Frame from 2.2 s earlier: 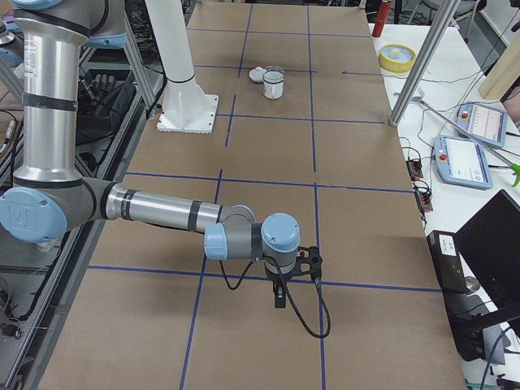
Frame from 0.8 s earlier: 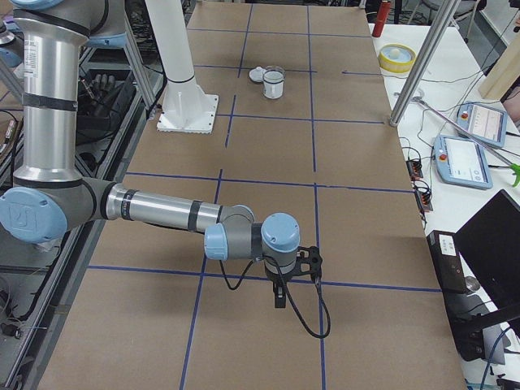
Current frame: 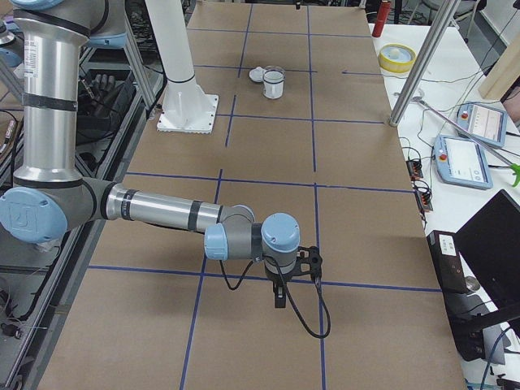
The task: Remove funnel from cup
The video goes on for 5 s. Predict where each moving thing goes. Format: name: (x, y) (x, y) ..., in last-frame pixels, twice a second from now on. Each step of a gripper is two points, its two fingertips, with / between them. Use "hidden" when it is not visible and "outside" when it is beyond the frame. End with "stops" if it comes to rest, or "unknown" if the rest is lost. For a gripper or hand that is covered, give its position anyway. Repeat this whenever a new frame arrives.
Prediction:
clear glass funnel: (274, 74) (274, 74) (274, 74) (274, 74) (274, 73) (273, 70) (273, 67) (286, 58) (305, 59) (327, 68) (334, 75)
robot's left gripper: (294, 11)/(297, 16) (292, 35)/(301, 40) (287, 52)/(297, 59) (277, 69)/(285, 77) (274, 78)/(282, 87) (275, 83)/(279, 87) (280, 76)/(280, 76) (290, 61)/(291, 61) (321, 62)/(322, 62) (336, 67)/(337, 67) (336, 73)/(337, 73)

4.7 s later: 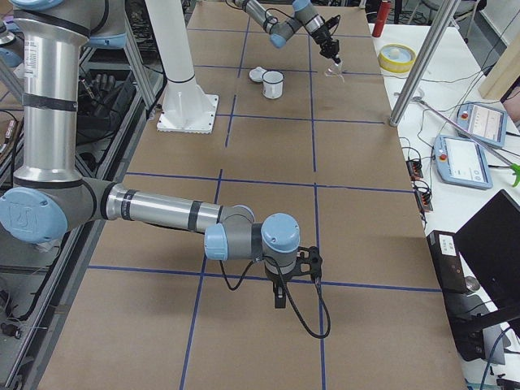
clear glass funnel: (335, 71) (333, 77) (331, 81) (329, 82) stops
robot's left gripper: (338, 68)/(338, 68) (335, 75)/(336, 75) (331, 81)/(331, 80) (327, 83)/(331, 80) (321, 79)/(330, 73) (300, 62)/(310, 61) (269, 54)/(278, 58) (257, 61)/(265, 68) (259, 69)/(267, 75) (255, 71)/(263, 78) (255, 73)/(260, 78)

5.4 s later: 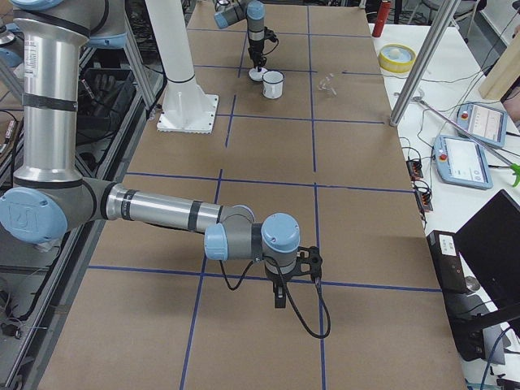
white lid with knob: (258, 75) (260, 71) (261, 66) (263, 65) (266, 69) (269, 73) (273, 75) stops
robot's left gripper: (256, 73)/(259, 75) (254, 58)/(258, 61) (258, 59)/(262, 62) (261, 67)/(265, 70) (264, 71)/(268, 75) (267, 72)/(270, 75) (269, 74)/(273, 77) stops

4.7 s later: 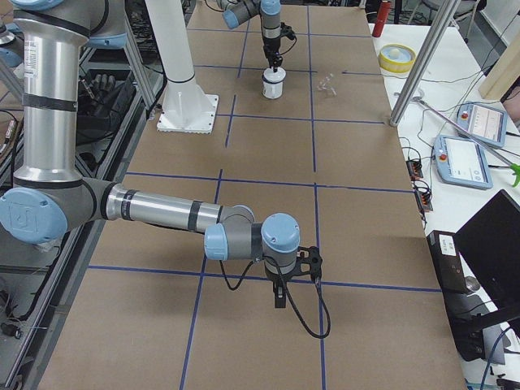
robot's left gripper: (271, 73)/(275, 76) (271, 73)/(275, 77) (271, 74)/(275, 78) (269, 72)/(277, 79) (273, 66)/(281, 74) (293, 35)/(297, 44) (301, 3)/(300, 11) outside/(288, 2) stops

